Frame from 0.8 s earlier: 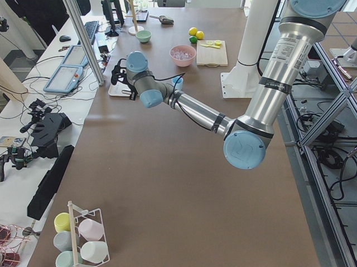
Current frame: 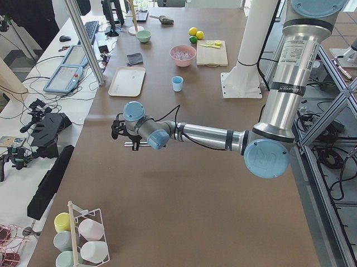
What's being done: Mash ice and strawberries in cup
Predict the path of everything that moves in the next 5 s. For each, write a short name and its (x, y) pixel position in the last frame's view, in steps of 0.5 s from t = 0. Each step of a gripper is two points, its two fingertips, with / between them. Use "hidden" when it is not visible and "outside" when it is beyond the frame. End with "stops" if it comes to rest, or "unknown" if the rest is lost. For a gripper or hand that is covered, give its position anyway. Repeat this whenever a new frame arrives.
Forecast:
steel muddler with black tip: (144, 144) (162, 167) (170, 175) (172, 175) stops
robot's left gripper: (141, 161)/(142, 156) (157, 175)/(158, 170) (163, 178)/(163, 173) (165, 175)/(166, 171) (162, 177)/(165, 163) (151, 175)/(157, 160) (138, 177)/(145, 160) (129, 181)/(136, 162) (129, 184)/(136, 164) stops

